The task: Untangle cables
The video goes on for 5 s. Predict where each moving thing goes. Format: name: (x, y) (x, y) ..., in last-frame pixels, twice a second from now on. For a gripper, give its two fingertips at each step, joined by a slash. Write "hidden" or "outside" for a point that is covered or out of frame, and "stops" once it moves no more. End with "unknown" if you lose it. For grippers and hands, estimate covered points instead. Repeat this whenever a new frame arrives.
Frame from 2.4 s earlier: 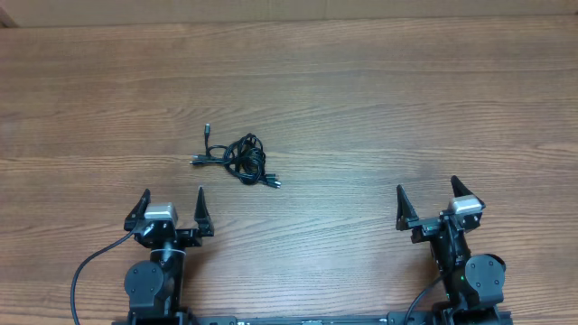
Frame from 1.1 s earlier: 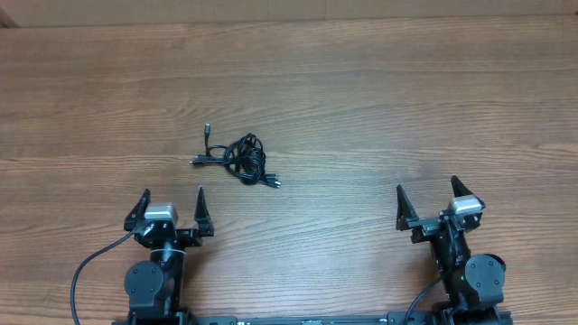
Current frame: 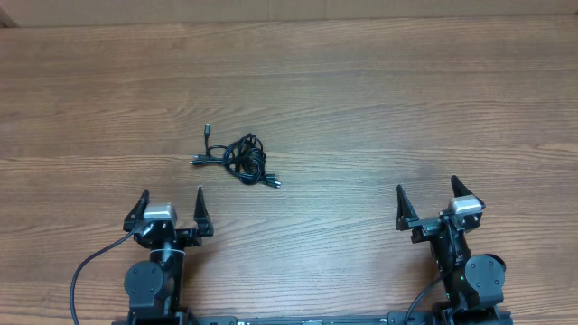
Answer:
robot's left gripper: (150, 191)/(199, 189) (147, 195)/(196, 192) (136, 195)/(187, 190) (132, 189)/(184, 183) (133, 175)/(186, 168) (150, 163)/(201, 160) (160, 170)/(208, 166) (161, 162)/(209, 158) (165, 163)/(212, 159) (165, 155)/(211, 151) (166, 145)/(213, 142)

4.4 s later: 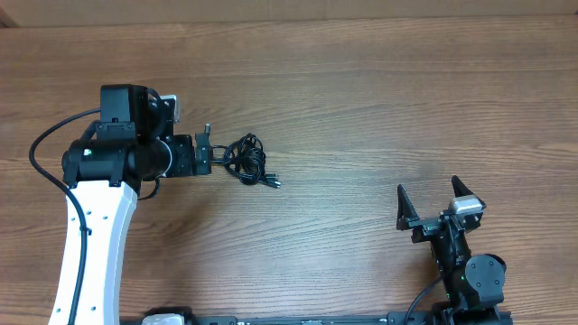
robot's left gripper: (165, 156)/(211, 152) (165, 146)/(212, 143) (178, 145)/(222, 144) (196, 153)/(238, 158) (197, 148)/(238, 158) (224, 143)/(257, 166) (226, 134)/(259, 156) (222, 140)/(257, 154) (221, 143)/(253, 153) (227, 137)/(249, 144) (228, 136)/(248, 142)

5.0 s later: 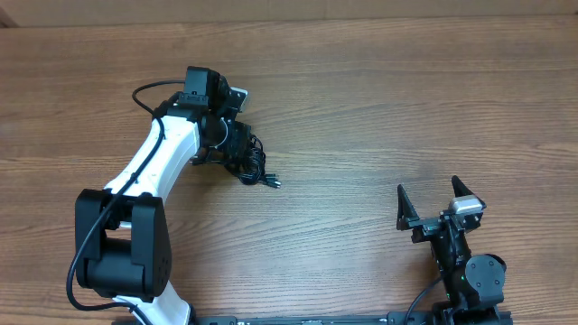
tangled black cable bundle: (241, 160) (241, 160) (241, 160) (241, 160) (241, 160) (241, 161) (242, 163) (241, 162) (235, 137) (239, 134) (255, 127)
robot's left gripper: (228, 136)/(248, 142) (228, 135)/(249, 141) (230, 140)/(249, 145) (233, 140)/(246, 144) (235, 143)/(248, 146) (239, 143)/(246, 145) (243, 144)/(243, 144) (241, 150)/(242, 150) (225, 115)/(226, 115) (225, 117)/(225, 117) (237, 106)/(238, 106)
robot's right gripper: (403, 186)/(451, 178) (403, 186)/(451, 178) (403, 186)/(451, 178) (403, 186)/(451, 178) (403, 186)/(451, 178) (403, 186)/(451, 178) (403, 186)/(451, 178) (403, 186)/(451, 178) (403, 186)/(451, 178) (393, 189)/(430, 180) (391, 192)/(421, 186)

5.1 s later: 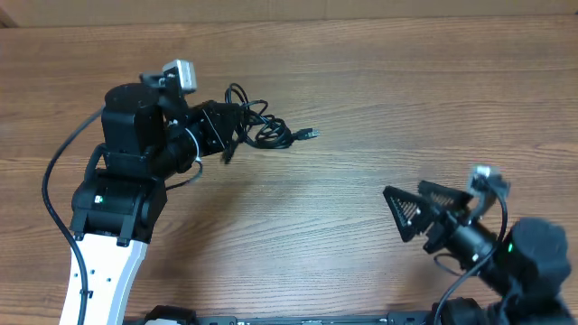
tangled black cable bundle: (258, 125) (275, 137) (301, 138) (334, 147) (342, 160) (349, 168) (350, 162) (351, 168) (354, 167) (352, 157) (340, 142)
robot's left gripper: (239, 109)/(239, 108) (249, 112)/(249, 112) (278, 105)/(278, 105) (309, 113)/(309, 112) (320, 122)/(320, 121) (305, 135)/(331, 120) (304, 150)/(333, 177) (313, 143)/(340, 167) (354, 160)/(357, 164) (349, 154)/(349, 154) (323, 140)/(323, 140)
robot's right gripper: (386, 189)/(417, 182) (361, 182)/(383, 171) (356, 198)/(372, 170) (350, 185)/(364, 153) (352, 192)/(352, 185) (352, 190)/(352, 189) (353, 185)/(352, 183) (355, 195)/(355, 194) (355, 195)/(355, 194) (356, 208)/(350, 173) (348, 179)/(359, 163)

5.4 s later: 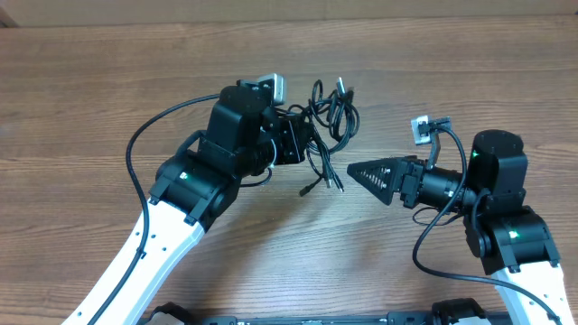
tangled black cable bundle: (327, 127) (350, 133) (359, 144) (358, 147) (355, 150) (351, 149) (339, 137) (327, 125) (330, 129) (342, 141) (352, 154)
robot's left gripper: (311, 128)/(312, 128) (334, 134)/(334, 134) (346, 145)/(346, 145) (341, 150)/(341, 150) (336, 150)/(336, 150) (341, 160)/(342, 159) (342, 147)/(342, 147) (313, 126)/(313, 126) (318, 125)/(318, 125) (329, 132)/(329, 132) (344, 145)/(344, 145)
robot's right gripper: (351, 169)/(368, 165) (354, 167)/(365, 167) (357, 168)/(360, 168) (362, 169)/(362, 169) (358, 173)/(358, 173) (352, 188)/(352, 188) (342, 211)/(342, 210) (340, 214)/(340, 209) (336, 195)/(356, 172) (337, 182)/(359, 166) (345, 175)/(346, 174)

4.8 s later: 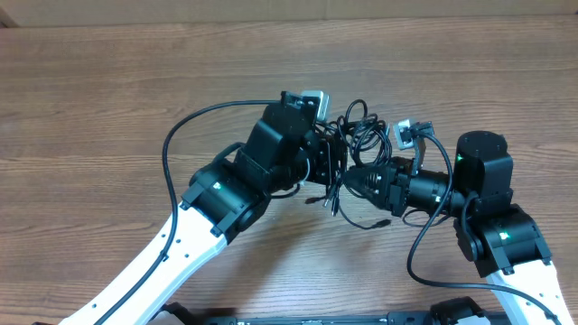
tangled black cable bundle: (355, 152) (348, 158) (345, 161) (332, 147) (321, 133) (335, 146) (355, 147) (370, 152) (383, 158) (391, 160) (378, 146)
robot's left gripper: (344, 145)/(345, 145) (337, 152)/(337, 152) (331, 160)/(331, 160) (309, 145)/(310, 145) (310, 140)/(311, 140) (312, 144)/(312, 144) (333, 135)/(333, 135) (364, 149)/(364, 149) (374, 164)/(374, 164) (380, 168)/(380, 168) (356, 146)/(356, 146)
robot's right gripper: (344, 175)/(348, 172) (344, 178)/(344, 178) (339, 190)/(339, 189) (339, 213)/(339, 190) (337, 212)/(341, 185) (336, 190)/(356, 174) (338, 184)/(361, 172) (344, 179)/(372, 175) (361, 172)/(397, 179) (380, 176)/(420, 190) (387, 177)/(428, 193)

